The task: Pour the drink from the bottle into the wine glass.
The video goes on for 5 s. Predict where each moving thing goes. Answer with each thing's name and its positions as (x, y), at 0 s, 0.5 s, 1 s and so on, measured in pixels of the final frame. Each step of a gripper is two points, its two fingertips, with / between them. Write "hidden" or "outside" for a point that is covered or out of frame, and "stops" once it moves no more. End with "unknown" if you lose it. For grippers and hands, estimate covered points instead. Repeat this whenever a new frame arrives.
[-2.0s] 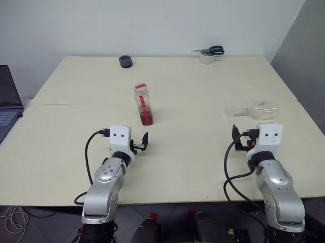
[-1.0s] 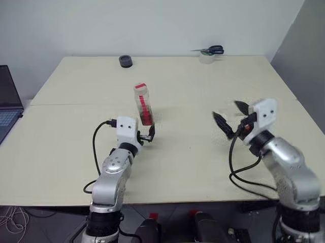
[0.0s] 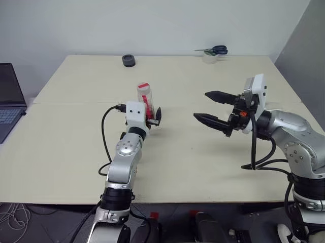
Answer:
left gripper: (132, 107)/(160, 107) (133, 103)/(161, 102) (134, 98)/(161, 98) (133, 94)/(160, 94) (134, 93)/(158, 93) (136, 94)/(157, 93) (134, 96)/(159, 95) (138, 97)/(157, 96) (140, 97)/(156, 96) (140, 97)/(156, 96) (137, 97)/(157, 97)
right gripper: (193, 114)/(204, 94) (195, 112)/(207, 92) (196, 110)/(209, 90) (197, 109)/(211, 90) stops

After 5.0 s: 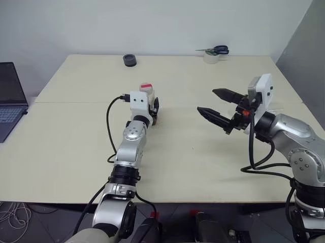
clear drink bottle with red tape: (149, 104) (148, 105) (148, 105) (150, 105) (160, 104) (173, 102) (183, 102) (187, 104) (190, 106) (187, 105) (181, 109)
white bottle cap with red tape: (146, 87) (145, 88) (146, 88) (148, 88) (160, 86) (174, 83) (185, 83) (189, 84) (192, 86) (189, 84) (182, 76)
left gripper: (137, 97)/(157, 97) (132, 97)/(160, 96) (135, 96)/(160, 95) (141, 95)/(157, 94) (156, 93)/(170, 95) (174, 90)/(185, 95) (186, 91)/(196, 97) (190, 94)/(199, 101) (193, 96)/(202, 102) (193, 94)/(202, 101) (191, 96)/(198, 108)
right gripper: (197, 107)/(212, 90) (197, 107)/(212, 90) (197, 107)/(212, 90) (197, 107)/(212, 90) (192, 98)/(209, 81) (186, 85)/(205, 70) (182, 82)/(201, 68) (181, 86)/(199, 73) (182, 87)/(197, 76) (181, 86)/(190, 76) (168, 71)/(170, 61)

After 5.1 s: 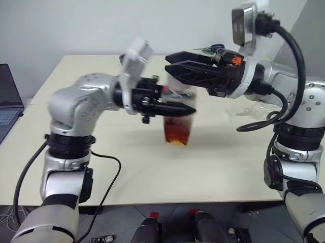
clear drink bottle with red tape: (179, 110) (185, 114) (186, 110) (188, 109) (189, 108) (190, 107) (188, 108) (183, 114) (185, 119) (185, 112) (186, 110)
white bottle cap with red tape: (181, 74) (187, 92) (191, 89) (192, 87) (193, 86) (193, 85) (191, 85) (184, 88) (187, 92) (188, 87) (189, 86)
left gripper: (191, 97)/(197, 110) (195, 104)/(200, 116) (198, 100)/(202, 112) (198, 98)/(203, 109) (199, 98)/(204, 108) (200, 97)/(205, 108) (198, 98)/(204, 108) (195, 104)/(199, 117) (198, 110)/(201, 125) (197, 102)/(201, 115) (198, 101)/(203, 113)
right gripper: (165, 68)/(166, 58) (187, 85)/(201, 66) (168, 93)/(185, 69) (174, 84)/(182, 74) (178, 84)/(185, 75) (175, 88)/(191, 71) (177, 88)/(186, 76) (169, 95)/(173, 78) (174, 101)/(176, 77) (180, 94)/(194, 70) (175, 94)/(190, 70)

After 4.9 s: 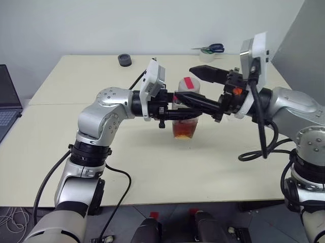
clear drink bottle with red tape: (186, 110) (186, 110) (186, 110) (186, 110) (187, 110) (187, 110) (184, 98) (185, 103) (185, 107) (184, 105) (184, 104)
white bottle cap with red tape: (189, 86) (189, 85) (189, 85) (189, 86) (190, 86) (190, 85) (185, 69) (195, 73) (198, 99) hidden hidden
left gripper: (198, 101)/(203, 113) (198, 101)/(203, 113) (198, 101)/(203, 113) (198, 101)/(203, 113) (199, 101)/(204, 113) (199, 101)/(204, 113) (197, 90)/(202, 101) (198, 94)/(203, 106) (195, 101)/(200, 113) (195, 98)/(201, 109) (195, 94)/(202, 104)
right gripper: (174, 94)/(189, 69) (178, 94)/(193, 71) (187, 94)/(203, 71) (182, 93)/(197, 70) (173, 93)/(188, 68) (176, 86)/(183, 73) (170, 74)/(177, 55) (183, 71)/(191, 62) (210, 49)/(214, 42) (208, 60)/(215, 51) (207, 70)/(215, 60)

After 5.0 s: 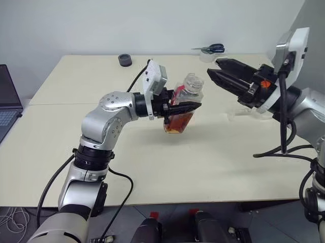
clear drink bottle with red tape: (184, 104) (158, 94) (129, 88) (119, 94) (115, 102) (112, 109) (113, 117) (113, 115) (115, 107) stops
left gripper: (195, 94)/(202, 104) (160, 83)/(172, 89) (121, 78)/(138, 77) (108, 84)/(125, 83) (104, 91)/(121, 90) (99, 98)/(117, 97) (101, 106)/(118, 104) (101, 104)/(118, 102) (103, 96)/(120, 95) (102, 96)/(124, 95) (101, 101)/(128, 100)
right gripper: (207, 70)/(215, 60) (195, 86)/(205, 70) (181, 104)/(194, 80) (176, 109)/(190, 84) (176, 109)/(191, 84) (177, 109)/(191, 85) (179, 108)/(194, 84) (180, 105)/(195, 81) (179, 101)/(195, 78) stops

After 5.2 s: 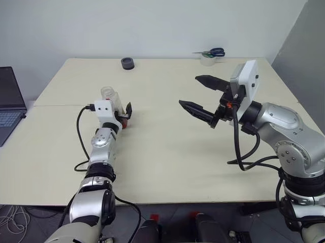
clear drink bottle with red tape: (115, 107) (114, 109) (113, 110) (113, 111) (114, 111) (113, 112) (109, 113) (106, 114) (106, 114) (109, 113) (113, 112)
clear wine glass: (254, 111) (254, 111) (254, 111) (254, 111) (254, 111) (253, 111) (249, 109) (247, 109) (245, 109) (239, 108) (231, 108)
left gripper: (100, 103)/(130, 102) (100, 111)/(131, 110) (99, 116)/(130, 115) (99, 124)/(131, 123) (127, 129)/(151, 135) (163, 129)/(178, 146) (169, 127)/(183, 145) (170, 125)/(184, 144) (169, 128)/(182, 147) (165, 134)/(178, 153) (161, 141)/(175, 160)
right gripper: (179, 101)/(195, 78) (179, 102)/(195, 78) (178, 102)/(194, 78) (178, 103)/(194, 79) (199, 110)/(216, 100) (230, 118)/(244, 124) (238, 109)/(243, 118) (234, 98)/(240, 112) (234, 103)/(237, 110) (230, 109)/(233, 112) (225, 114)/(229, 115)

